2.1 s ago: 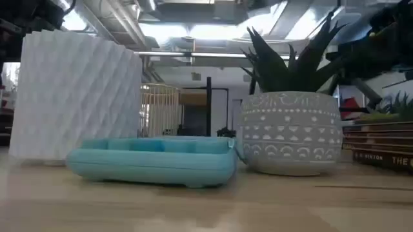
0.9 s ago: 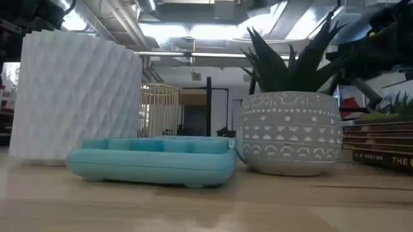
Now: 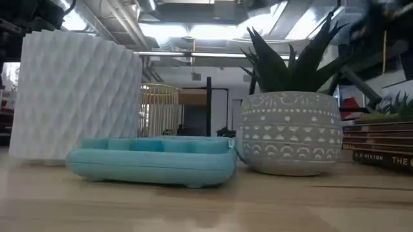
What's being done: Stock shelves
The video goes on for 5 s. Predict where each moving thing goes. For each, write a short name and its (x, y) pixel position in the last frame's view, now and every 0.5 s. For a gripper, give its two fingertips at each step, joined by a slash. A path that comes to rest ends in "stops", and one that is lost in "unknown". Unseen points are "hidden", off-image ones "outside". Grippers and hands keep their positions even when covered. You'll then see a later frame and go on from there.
gold wire basket: (155, 116) (155, 116) (155, 116) (155, 116) (154, 100) (153, 73) (166, 53) (188, 52) (192, 61) (194, 66) (196, 66)
right gripper: (345, 48)/(352, 53) (334, 9)/(339, 13) outside (177, 48)/(191, 49) (156, 64)/(171, 63) (158, 50)/(166, 51) (172, 38)/(176, 39) (193, 35)/(197, 36) (193, 44)/(197, 45) (193, 51)/(197, 52) (194, 52)/(198, 53)

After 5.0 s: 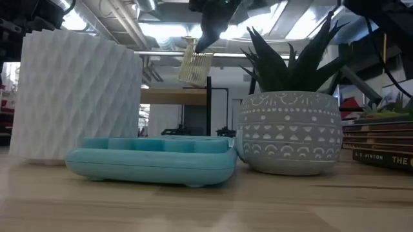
right gripper: (194, 52)/(198, 53) (194, 52)/(198, 53) (198, 46)/(202, 46) (209, 32)/(214, 31) (220, 19)/(226, 15) outside outside outside outside outside outside

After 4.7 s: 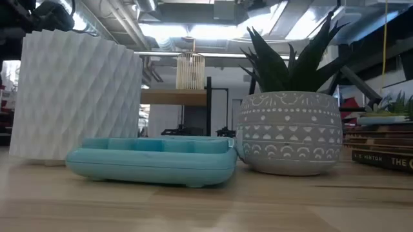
light blue book: (391, 119) (390, 120) (390, 121) (387, 122) (387, 123) (391, 108) (371, 57) (367, 55) (363, 52) (354, 46) (342, 35)
succulent in grey patterned pot: (290, 106) (290, 106) (290, 106) (290, 106) (290, 106) (290, 106) (282, 103) (284, 105) (286, 107) stops

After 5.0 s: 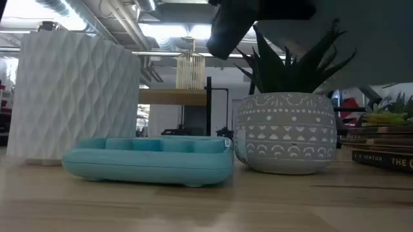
light blue book: (342, 35) (340, 45) (338, 55) (336, 64) (340, 60) (345, 55) (342, 39) (355, 2) (336, 2) hidden hidden
left gripper: (315, 12)/(303, 3) (305, 29)/(298, 19) (294, 47)/(293, 35) (284, 64)/(287, 52) (282, 45)/(285, 34) (279, 25)/(283, 17) outside outside (187, 24)/(181, 10) outside outside

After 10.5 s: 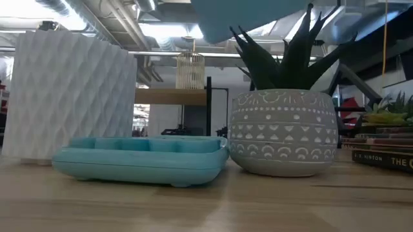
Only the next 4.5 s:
light blue book: (245, 6) (244, 3) (275, 22) (294, 44) (294, 68) (294, 84) hidden hidden hidden hidden
right gripper: outside outside outside (299, 12)/(294, 10) (289, 46)/(284, 44) (288, 70)/(283, 68) (288, 71)/(279, 68) (288, 72)/(275, 69) (291, 70)/(277, 68) (292, 70)/(278, 67)

